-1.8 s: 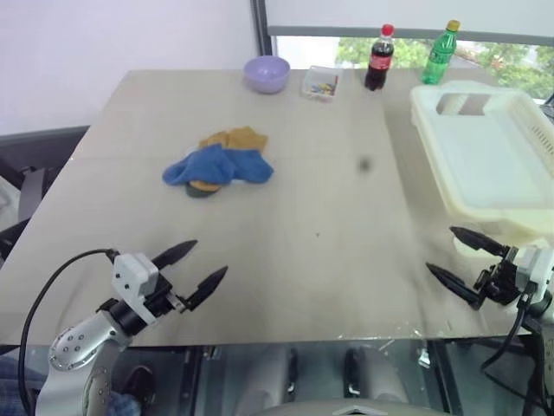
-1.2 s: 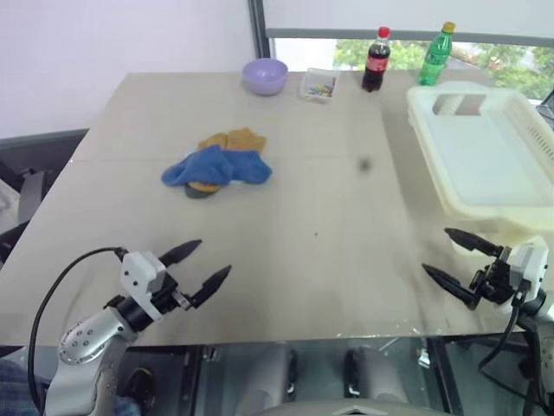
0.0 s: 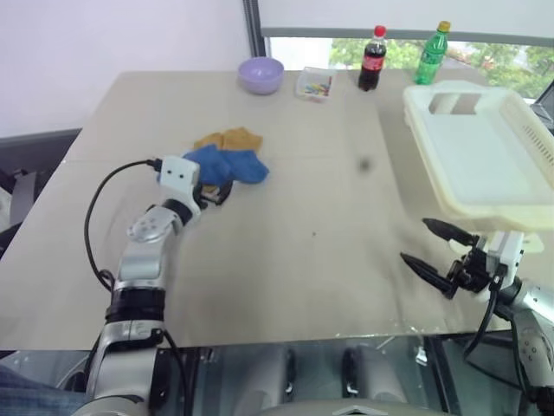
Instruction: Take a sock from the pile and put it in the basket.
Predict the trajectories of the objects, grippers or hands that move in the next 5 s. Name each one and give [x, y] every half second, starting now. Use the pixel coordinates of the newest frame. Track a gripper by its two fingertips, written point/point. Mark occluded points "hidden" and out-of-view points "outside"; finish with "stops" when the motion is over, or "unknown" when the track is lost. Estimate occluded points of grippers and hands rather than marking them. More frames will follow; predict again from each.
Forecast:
blue sock: [201, 166] [197, 166] [192, 166] [293, 216] [327, 226] [341, 229] [342, 229] [343, 229] [342, 239] [340, 251] [342, 246]
left gripper: [199, 168]/[232, 180] [208, 170]/[225, 176] [208, 168]/[214, 171] [319, 227]/[324, 231] [336, 214]/[340, 218] [328, 216]/[335, 223] [302, 229]/[314, 238] [286, 223]/[299, 232] [302, 224]/[312, 239] [307, 236]/[314, 255] [303, 231]/[312, 249]
right gripper: [422, 219]/[400, 253] [425, 229]/[401, 263] [425, 233]/[402, 268] [422, 229]/[400, 263] [417, 229]/[396, 263] [409, 232]/[388, 264] [399, 236]/[378, 266] [390, 239]/[371, 267] [387, 241]/[368, 269] stops

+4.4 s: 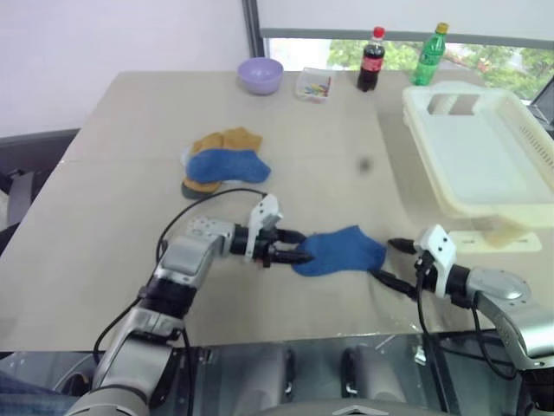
blue sock: [232, 166] [232, 166] [232, 166] [232, 166] [232, 166] [237, 167] [266, 174] [313, 196] [340, 208] [337, 206] [335, 205]
left gripper: [307, 237]/[314, 257] [304, 232]/[312, 250] [290, 215]/[300, 231] [268, 189]/[282, 203] [251, 170]/[269, 180] [264, 172]/[271, 175] [295, 173]/[300, 177] [334, 180]/[347, 187] [331, 178]/[349, 185] [291, 177]/[306, 183] [291, 193]/[300, 198]
right gripper: [388, 241]/[369, 270] [387, 242]/[368, 270] [398, 237]/[379, 266] [398, 222]/[379, 255] [375, 203]/[356, 242] [375, 208]/[355, 247] [377, 210]/[359, 249] [389, 207]/[366, 240] [388, 211]/[364, 233] [372, 217]/[356, 227] [363, 215]/[360, 218]

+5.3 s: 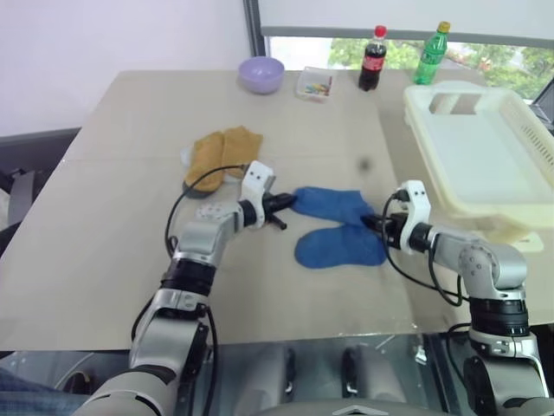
blue sock: [343, 245] [343, 245] [343, 245] [343, 245] [343, 245] [341, 246] [339, 248] [339, 248] [345, 250] [356, 249] [362, 249]
blue sock: [334, 205] [339, 206] [343, 238] [342, 242] [343, 243] [341, 244] [339, 245] [339, 245] [345, 248] [356, 247] [362, 247]
left gripper: [293, 196]/[296, 198] [300, 204]/[304, 205] [294, 243]/[298, 245] [297, 242]/[300, 244] [298, 239]/[301, 241] [296, 242]/[305, 247] [293, 246]/[308, 253] [286, 235]/[297, 233] [321, 246]/[326, 242] [333, 250]/[336, 245] [337, 245]/[338, 240]
right gripper: [363, 216]/[360, 218] [370, 209]/[367, 211] [381, 236]/[378, 239] [377, 240]/[375, 243] [387, 241]/[376, 250] [382, 232]/[359, 248] [373, 217]/[341, 238] [371, 215]/[338, 236] [365, 218]/[333, 241] [367, 221]/[341, 254] [391, 209]/[361, 232]

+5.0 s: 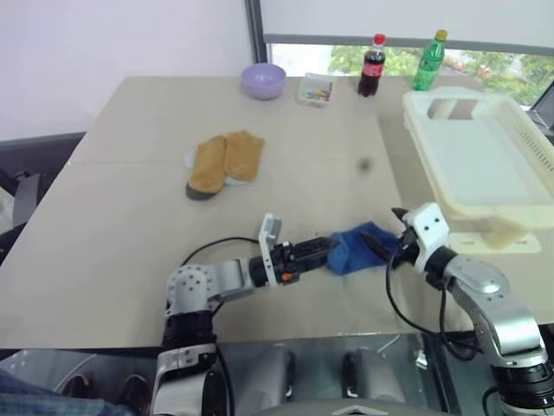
blue sock: [362, 249] [368, 248] [373, 246] [376, 245] [376, 245] [378, 242] [380, 238] [379, 234] [380, 230] [385, 209] [433, 128]
blue sock: [362, 247] [367, 245] [372, 244] [376, 244] [376, 244] [378, 240] [380, 237] [379, 233] [380, 229] [385, 208] [433, 127]
left gripper: [337, 245]/[338, 240] [353, 236]/[353, 230] [355, 233]/[362, 215] [365, 227]/[373, 208] [367, 227]/[375, 208] [368, 235]/[374, 222] [369, 244]/[373, 237] [363, 246]/[367, 246] [341, 233]/[351, 253] [325, 223]/[339, 259] [345, 192]/[364, 232]
right gripper: [391, 209]/[361, 232] [386, 223]/[365, 252] [412, 226]/[382, 250] [402, 219]/[377, 250] [383, 216]/[352, 241] [384, 222]/[363, 239] [384, 228]/[374, 237] [383, 233]/[380, 236] [384, 229]/[382, 233] [393, 211]/[390, 214] [441, 130]/[438, 134]

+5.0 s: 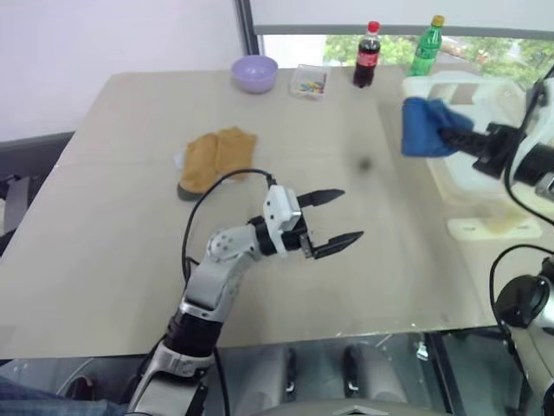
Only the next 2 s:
blue sock: [433, 128] [481, 153] [474, 169] stops
blue sock: [433, 127] [481, 152] [474, 167] stops
left gripper: [345, 192]/[364, 232] [352, 178]/[373, 218] [354, 174]/[375, 215] [322, 199]/[343, 235] [280, 235]/[300, 265]
right gripper: [441, 130]/[438, 134] [488, 154]/[486, 159] [502, 143]/[506, 153] [440, 166]/[440, 189] [413, 228]/[393, 251]

